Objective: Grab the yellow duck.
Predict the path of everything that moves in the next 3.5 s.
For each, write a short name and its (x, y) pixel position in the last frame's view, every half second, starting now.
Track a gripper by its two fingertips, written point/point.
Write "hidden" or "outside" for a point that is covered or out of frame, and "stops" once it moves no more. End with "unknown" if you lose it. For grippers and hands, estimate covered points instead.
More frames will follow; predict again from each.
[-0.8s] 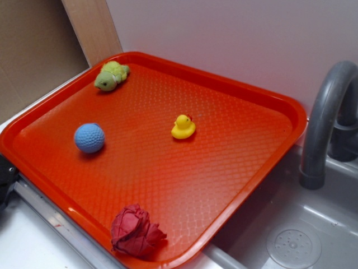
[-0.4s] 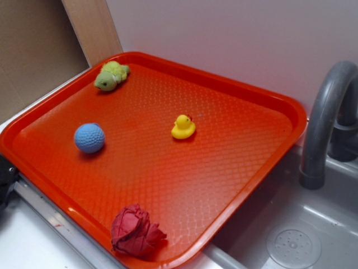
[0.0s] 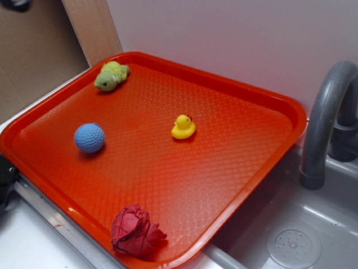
yellow rubber duck: (183, 128) (183, 128) (183, 128) (183, 128) (185, 127) (179, 115) (134, 62) hidden
robot's right gripper: outside/(13, 4) (89, 33)/(106, 50) (134, 64)/(145, 83) (140, 89)/(150, 111) (152, 105)/(161, 129) (153, 117)/(159, 133) (104, 60)/(112, 73) outside

